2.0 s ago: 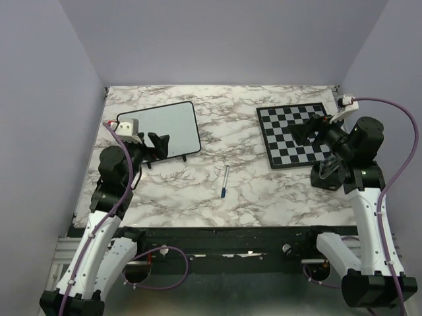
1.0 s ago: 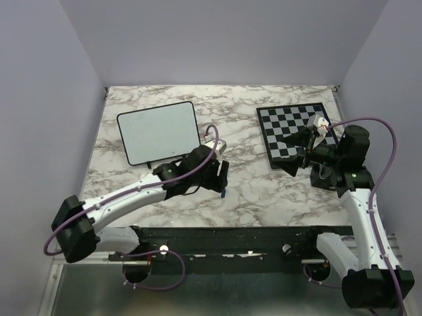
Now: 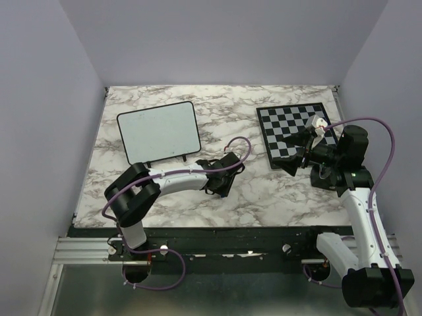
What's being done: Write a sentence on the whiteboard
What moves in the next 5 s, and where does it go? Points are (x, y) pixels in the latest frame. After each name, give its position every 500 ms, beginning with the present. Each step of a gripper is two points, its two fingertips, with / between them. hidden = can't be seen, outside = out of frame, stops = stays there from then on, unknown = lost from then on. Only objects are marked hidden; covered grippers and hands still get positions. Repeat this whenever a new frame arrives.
white marker: hidden hidden hidden (240, 169) hidden hidden hidden (246, 168) (249, 167) (251, 166) hidden
robot's left gripper: (219, 191)/(226, 193) (223, 192)/(224, 192) (219, 189)/(220, 189) (225, 180)/(225, 181) (232, 181)/(232, 182) (236, 181)/(236, 181) (228, 169)/(239, 182) (227, 174)/(236, 192) (239, 174)/(240, 178) (231, 175)/(231, 175) (232, 181)/(232, 181)
robot's right gripper: (273, 159)/(283, 139) (273, 159)/(283, 139) (270, 164)/(277, 145) (254, 171)/(258, 157) (246, 172)/(252, 164) (246, 169)/(248, 166) (246, 168)/(247, 167) (249, 163)/(249, 162) (249, 164)/(249, 163) (252, 172)/(251, 162) (246, 183)/(244, 173)

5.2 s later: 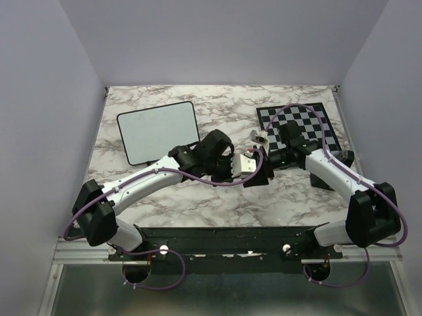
robot's left gripper: (233, 181)/(233, 181) (233, 182)/(233, 182) (213, 178)/(213, 178) (216, 186)/(216, 186) (204, 194)/(204, 194) (190, 184)/(205, 184) (123, 127)/(142, 120) (114, 130)/(129, 124) (128, 132)/(137, 128) (133, 125)/(135, 123) (136, 122)/(136, 122)
robot's right gripper: (244, 185)/(242, 177) (243, 180)/(242, 180) (243, 178)/(243, 177) (258, 160)/(258, 159) (257, 157)/(257, 156) (257, 157)/(257, 156) (255, 161)/(256, 160) stops

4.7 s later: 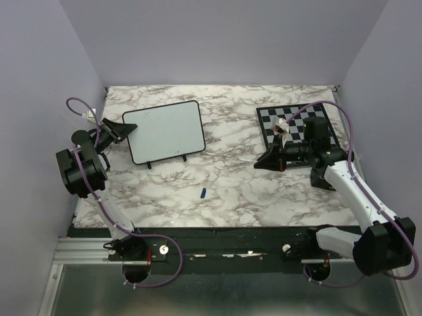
black-framed whiteboard: (164, 132) (167, 129) (175, 124) (194, 111) (195, 136) (199, 149) (201, 151) (202, 154) (204, 156) stops
white marker: (253, 161) (253, 161) (253, 161) (253, 162) (253, 163) (253, 163) (244, 165) (236, 167) (233, 165) stops
wire easel stand with black feet: (164, 149) (168, 148) (171, 147) (171, 147) (171, 147) (166, 138) stops
robot's left gripper: (134, 125)/(135, 124) (137, 120)/(137, 120) (144, 115)/(144, 115) (166, 105)/(166, 105) (173, 130)/(173, 130) (177, 146)/(177, 146) (179, 149)/(179, 149) (181, 152)/(181, 152) (183, 155)/(183, 155) stops
robot's right gripper: (255, 164)/(255, 163) (255, 164)/(255, 163) (255, 164)/(255, 163) (255, 165)/(255, 164) (256, 165)/(256, 164) (255, 166)/(255, 165) (245, 167)/(245, 165) (239, 170)/(239, 168) (235, 167)/(235, 166) stops

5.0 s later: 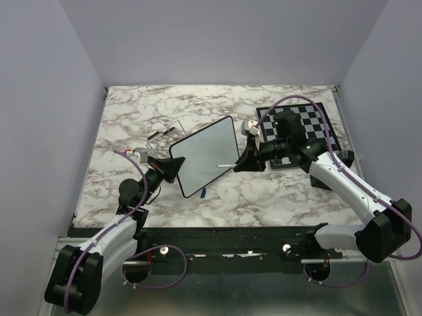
white marker: (231, 166) (231, 166) (231, 166) (227, 166) (211, 160) (204, 161) (204, 164) (208, 165) (208, 166) stops
robot's right gripper: (234, 168)/(234, 167) (234, 168)/(234, 167) (233, 168)/(233, 167) (230, 169)/(230, 168) (212, 160)/(212, 159) (205, 163)/(205, 162) (205, 165)/(206, 164) (210, 168)/(211, 167) stops

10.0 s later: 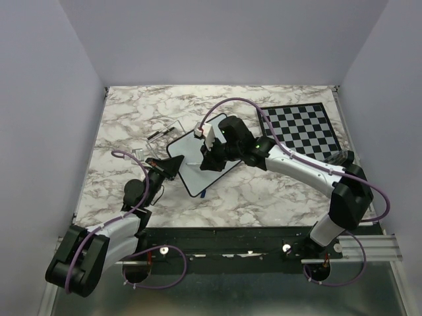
white marker: (200, 164) (198, 165) (197, 166) (198, 166) (196, 171) (196, 173) (202, 167) (209, 171) (210, 173) (208, 173) (205, 170)
robot's right gripper: (201, 167)/(202, 166) (199, 168)/(200, 167) (199, 168)/(200, 167) (200, 167)/(200, 166) (196, 174)/(197, 172) (198, 175)/(199, 173) (204, 168)/(204, 167) (211, 170)/(212, 169) (212, 177)/(212, 176) (208, 177)/(208, 176) (205, 171)/(205, 170)

